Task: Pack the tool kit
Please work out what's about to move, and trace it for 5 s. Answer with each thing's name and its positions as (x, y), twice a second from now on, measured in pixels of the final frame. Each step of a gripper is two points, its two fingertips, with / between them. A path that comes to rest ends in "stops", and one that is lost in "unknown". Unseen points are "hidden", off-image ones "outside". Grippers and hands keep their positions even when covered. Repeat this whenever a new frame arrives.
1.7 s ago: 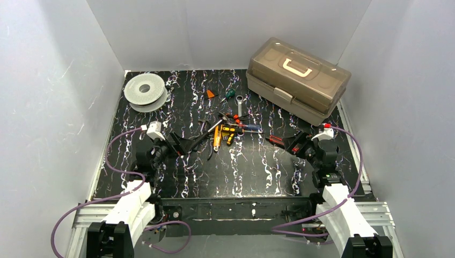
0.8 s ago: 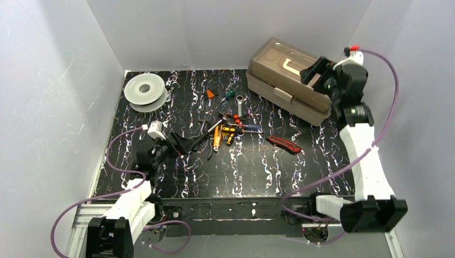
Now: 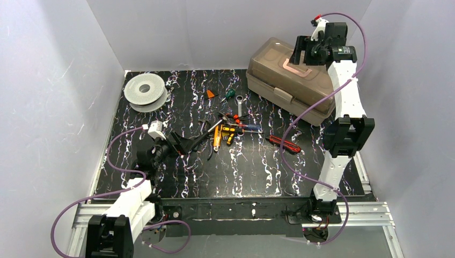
translucent tan toolbox: (298, 81) (297, 83) (293, 87) (282, 95) (281, 96) (281, 96) (278, 96) (271, 96) (270, 96) (272, 98) (275, 99)
red utility knife: (284, 145) (284, 145) (282, 146) (274, 151) (272, 152) (272, 152) (272, 152) stops
left gripper: (193, 145)/(184, 154) (193, 145)/(185, 154) (193, 145)/(185, 154) (194, 145)/(185, 154) (198, 142)/(190, 152) (205, 134)/(195, 144) (219, 117)/(209, 125) (234, 91)/(221, 99) (242, 82)/(230, 88) (247, 82)/(235, 87) (249, 84)/(239, 89)
right gripper: (291, 62)/(305, 64) (285, 71)/(297, 72) (277, 79)/(288, 80) (264, 84)/(275, 84) (269, 84)/(280, 86) (268, 83)/(279, 85) (262, 83)/(272, 85) (253, 80)/(261, 84) (255, 78)/(262, 83) (259, 79)/(267, 84) (267, 78)/(274, 84)

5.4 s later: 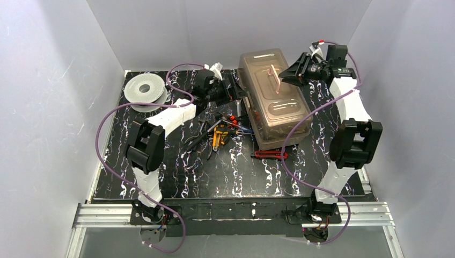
left gripper: (246, 94)/(237, 100) (238, 101)/(230, 108) (242, 98)/(232, 106) (243, 95)/(238, 110) (248, 93)/(243, 108) (247, 96)/(242, 109) (247, 96)/(242, 109) (245, 95)/(241, 109) (242, 94)/(239, 108) (238, 91)/(233, 106) (244, 93)/(239, 108)
right gripper: (279, 76)/(286, 82) (277, 79)/(289, 85) (282, 83)/(297, 88) (292, 85)/(305, 88) (291, 89)/(303, 91) stops

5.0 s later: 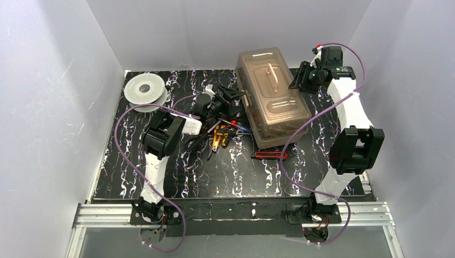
left gripper: (244, 93)/(239, 108) (247, 95)/(242, 108) (247, 96)/(241, 108) (246, 96)/(239, 108) (245, 92)/(238, 107) (246, 94)/(238, 108) (246, 96)/(238, 109) (237, 101)/(231, 111) (236, 106)/(229, 113) (241, 106)/(236, 110) (232, 100)/(227, 104)

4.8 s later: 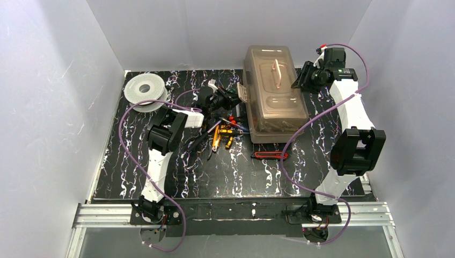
translucent tan toolbox: (275, 95) (275, 95) (275, 96) (275, 96) (275, 96) (276, 96) (282, 93) (283, 92) (285, 91) stops
left gripper: (241, 100)/(237, 104) (218, 98)/(213, 104) (205, 98)/(195, 109) (200, 113)/(190, 124) (201, 114)/(191, 125) (207, 114)/(197, 123) (217, 108)/(207, 116) (224, 105)/(214, 112) (235, 105)/(226, 112) (247, 105)/(237, 111) (250, 106)/(240, 111)
right gripper: (291, 87)/(303, 91) (291, 87)/(303, 91) (285, 82)/(300, 85) (276, 67)/(289, 69) (277, 72)/(285, 73) (283, 71)/(287, 73) (302, 68)/(306, 71) (310, 69)/(314, 71) (314, 69)/(318, 72) (319, 70)/(323, 72) (320, 71)/(324, 73)

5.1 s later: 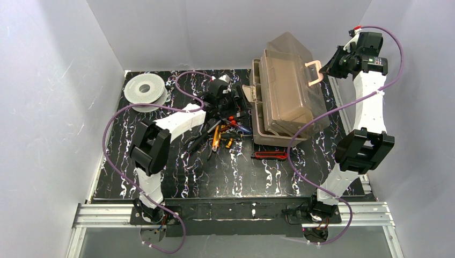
translucent tan toolbox: (287, 91) (276, 93) (263, 97) (264, 98) (265, 99) (265, 99) (268, 98) (279, 92) (283, 94) (287, 96) (263, 100)
yellow and black screwdriver: (230, 136) (224, 135) (217, 133) (215, 133) (215, 133) (215, 133) (215, 133) (219, 134) (222, 134) (225, 134) hidden
black-handled hammer: (206, 133) (204, 136) (200, 139) (200, 140) stops
left gripper: (250, 106)/(240, 112) (241, 107)/(234, 113) (233, 110)/(228, 116) (234, 113)/(230, 118) (236, 116)/(232, 120) (236, 118)/(232, 121) (240, 116)/(235, 120) (250, 111)/(245, 115) (255, 113)/(251, 117) (259, 114)/(255, 118) (234, 122)/(230, 126)
right gripper: (320, 71)/(324, 73) (327, 73)/(331, 76) (335, 76)/(341, 79) (308, 70)/(320, 75) (286, 68)/(300, 71) (288, 72)/(301, 74) (282, 75)/(292, 81) (295, 73)/(300, 76) (298, 73)/(303, 76) (300, 74)/(305, 77) (272, 78)/(277, 80)

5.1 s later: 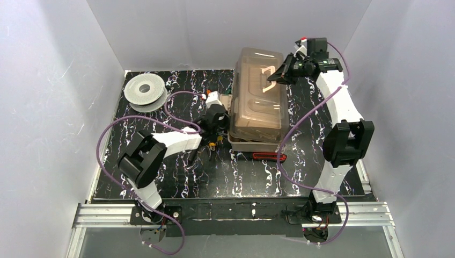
translucent tan toolbox: (259, 100) (246, 101) (249, 99) (257, 99) (264, 101) (270, 105) (274, 101) (277, 98) (277, 98) (281, 97) (285, 96)
green-handled screwdriver: (227, 93) (215, 91) hidden hidden hidden hidden (214, 88) stops
black-handled hammer: (198, 143) (186, 143) stops
yellow utility knife: (212, 139) (202, 141) (199, 141) stops
left gripper: (230, 123)/(226, 127) (217, 127)/(213, 131) (217, 128)/(213, 131) (216, 128)/(212, 131) (216, 128)/(212, 132) (217, 127)/(213, 131) (222, 120)/(217, 123) (220, 109)/(215, 119) (208, 119)/(203, 133) (199, 140)/(193, 153) (199, 148)/(192, 160)
right gripper: (267, 78)/(272, 81) (258, 79)/(263, 82) (273, 78)/(278, 81) (295, 80)/(300, 84) (314, 80)/(320, 87) (323, 73)/(336, 82) (308, 76)/(323, 83) (283, 84)/(298, 89) (259, 114)/(274, 118) (262, 141)/(273, 147) (274, 145)/(283, 153)

